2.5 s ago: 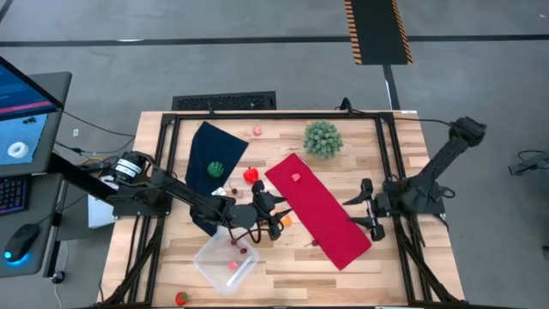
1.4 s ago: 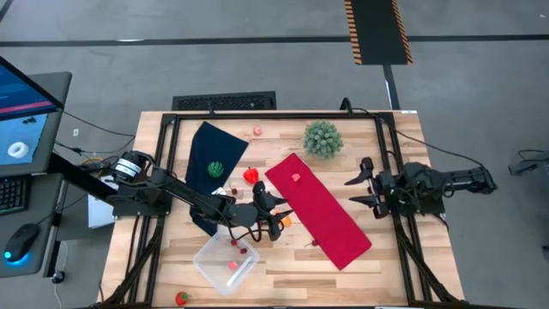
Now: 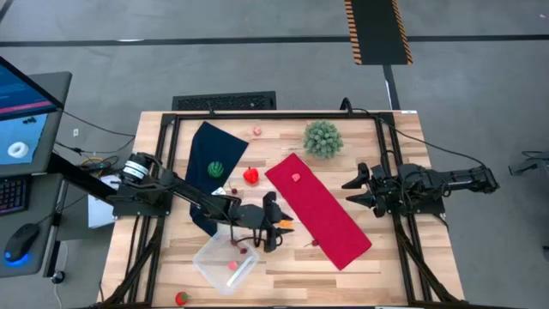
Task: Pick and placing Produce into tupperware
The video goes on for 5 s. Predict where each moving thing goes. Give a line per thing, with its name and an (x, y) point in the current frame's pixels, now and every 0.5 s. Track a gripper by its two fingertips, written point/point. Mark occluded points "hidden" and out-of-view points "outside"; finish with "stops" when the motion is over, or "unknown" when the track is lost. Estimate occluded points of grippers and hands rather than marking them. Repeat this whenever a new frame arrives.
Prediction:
dark red cherry: (315, 243) (315, 243) (315, 243) (315, 243) (315, 243) (315, 243) (315, 243) (314, 243) (309, 241) (290, 242) (271, 244)
robot's left gripper: (295, 219)/(295, 229) (308, 226)/(309, 236) (305, 233)/(307, 242) (307, 238)/(310, 247) (304, 241)/(307, 250) (305, 242)/(308, 251) (306, 243)/(308, 249) (307, 245)/(308, 246) (305, 241)/(305, 241) (293, 233)/(293, 233) (264, 243)/(264, 243)

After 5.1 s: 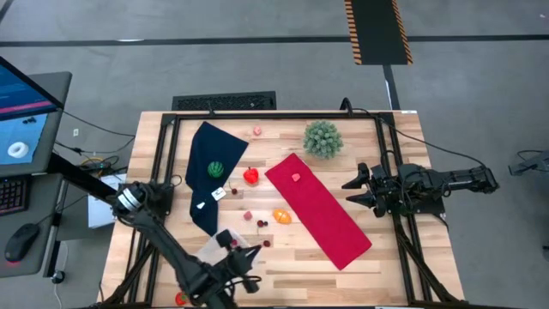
dark red cherry: (267, 244) (289, 243) (311, 242) (299, 221) (261, 219) (235, 236) (233, 242) (244, 259) (248, 260) stops
robot's left gripper: (260, 245)/(260, 245) (267, 243)/(267, 243) (307, 247)/(307, 247) (300, 216)/(300, 216) (252, 224)/(252, 224) (229, 239)/(229, 239) (228, 244)/(228, 245) (236, 233)/(237, 242) (229, 227)/(232, 236) (210, 232)/(209, 242) (188, 245)/(184, 254)

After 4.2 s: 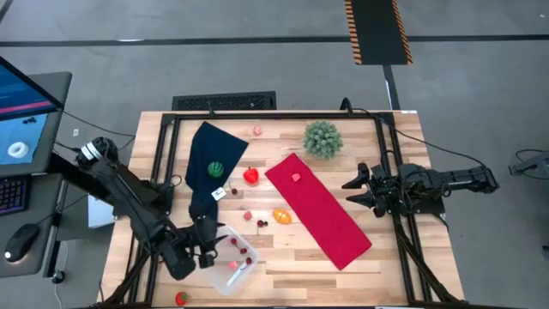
red strawberry: (182, 299) (182, 299) (182, 299) (182, 299) (182, 299) (182, 299) (182, 299) (182, 299) (181, 300) (184, 298) (195, 285)
robot's left gripper: (225, 227)/(227, 236) (200, 242)/(198, 251) (186, 251)/(181, 260) (182, 255)/(179, 263) (180, 275)/(178, 284) (185, 288)/(182, 297) (190, 294)/(187, 302) (191, 296)/(188, 305) (192, 299)/(190, 304) (193, 299)/(192, 299) (198, 287)/(198, 287)

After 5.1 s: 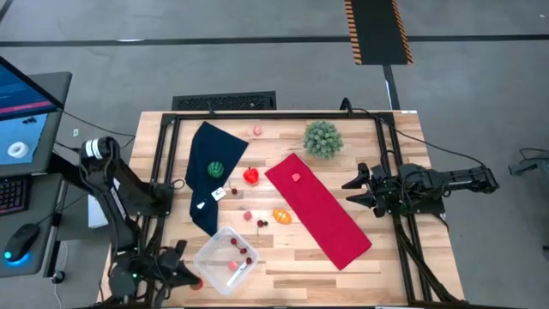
red strawberry: (196, 283) (218, 259) (233, 255) (237, 255) stops
robot's left gripper: (200, 283)/(200, 283) (224, 257)/(224, 257) (235, 241)/(235, 241) (237, 237)/(237, 238) (232, 206)/(233, 207) (215, 177)/(222, 179) (206, 181)/(217, 175) (206, 174)/(221, 168) (204, 170)/(221, 163) (206, 169)/(223, 162) (208, 171)/(226, 165)

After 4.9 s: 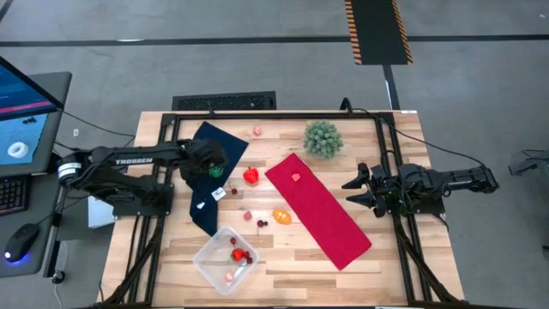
small green watermelon: (215, 169) (215, 169) (215, 169) (215, 169) (217, 169) (218, 166) (219, 167) (215, 170) (212, 184) (213, 200) (214, 216)
robot's left gripper: (208, 170)/(226, 164) (209, 172)/(227, 166) (209, 175)/(227, 168) (211, 174)/(225, 169) (213, 174)/(227, 170) (218, 170)/(230, 168) (219, 167)/(229, 170) (215, 165)/(222, 175) (215, 178)/(214, 195) (213, 196)/(206, 216) (214, 211)/(205, 230)

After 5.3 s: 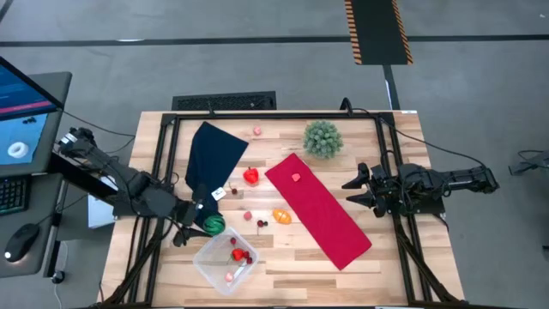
small green watermelon: (214, 226) (219, 233) (223, 240) (224, 244) (223, 246) (222, 247) (218, 254) (217, 255) (220, 251) stops
robot's left gripper: (222, 218)/(213, 236) (230, 226)/(221, 243) (229, 235)/(221, 252) (228, 239)/(222, 255) (229, 238)/(223, 256) (231, 238)/(224, 256) (240, 223)/(240, 242) (239, 198)/(249, 207) (240, 192)/(250, 189) (232, 194)/(244, 190) (238, 189)/(252, 186)

